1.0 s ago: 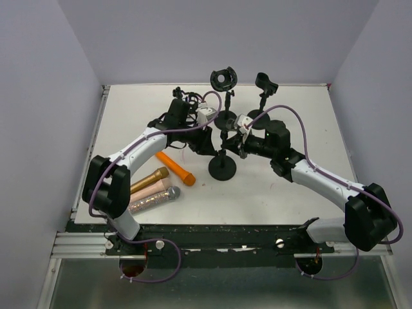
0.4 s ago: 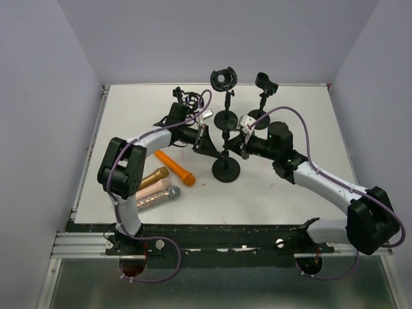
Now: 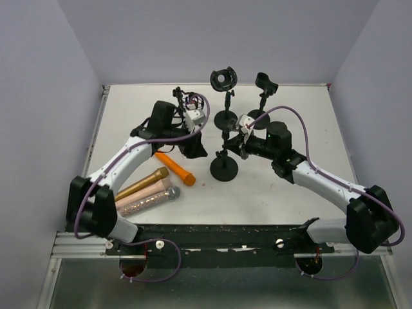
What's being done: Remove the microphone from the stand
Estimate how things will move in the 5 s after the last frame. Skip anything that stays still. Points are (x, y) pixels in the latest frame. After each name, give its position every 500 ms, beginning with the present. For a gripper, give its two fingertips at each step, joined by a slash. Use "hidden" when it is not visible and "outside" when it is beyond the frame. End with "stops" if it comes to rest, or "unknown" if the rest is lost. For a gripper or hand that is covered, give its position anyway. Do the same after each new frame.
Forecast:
black round-base microphone stand with wire clip: (224, 158) (224, 158) (225, 156) (224, 156) (223, 155) (224, 155) (227, 155) (229, 155) (230, 145) (233, 138) (234, 138)
robot's left gripper: (203, 147)/(208, 155) (215, 146)/(214, 157) (218, 145)/(216, 153) (217, 149)/(215, 156) (218, 148)/(218, 148) (218, 147)/(218, 147) (224, 153)/(224, 153) (223, 152)/(226, 155) (214, 137)/(220, 145) (212, 134)/(218, 145) (228, 132)/(230, 148)
robot's right gripper: (224, 143)/(224, 143) (221, 141)/(221, 141) (223, 139)/(223, 139) (223, 139)/(223, 139) (224, 139)/(224, 139) (225, 136)/(225, 136) (226, 139)/(226, 139) (228, 139)/(228, 139) (230, 130)/(230, 130) (232, 123)/(232, 123) (233, 122)/(233, 122)

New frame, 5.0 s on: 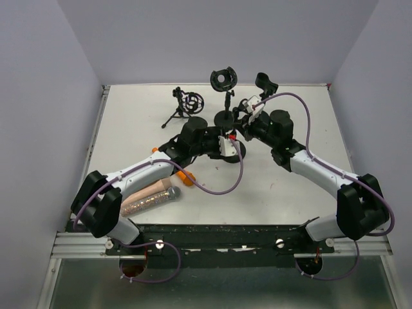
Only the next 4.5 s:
robot's left gripper: (228, 132)/(230, 148) (225, 140)/(226, 154) (213, 131)/(219, 145) (199, 127)/(209, 142) (179, 108)/(197, 122) (181, 119)/(198, 132) (186, 126)/(202, 141) (187, 126)/(202, 142) (184, 127)/(200, 142) (167, 110)/(186, 122)
robot's right gripper: (233, 122)/(233, 122) (235, 121)/(235, 121) (232, 124)/(240, 117) (246, 151)/(262, 136) (238, 111)/(258, 101) (230, 126)/(245, 122) (234, 119)/(247, 120) (235, 122)/(245, 123) (235, 128)/(250, 128) (265, 103)/(288, 105)

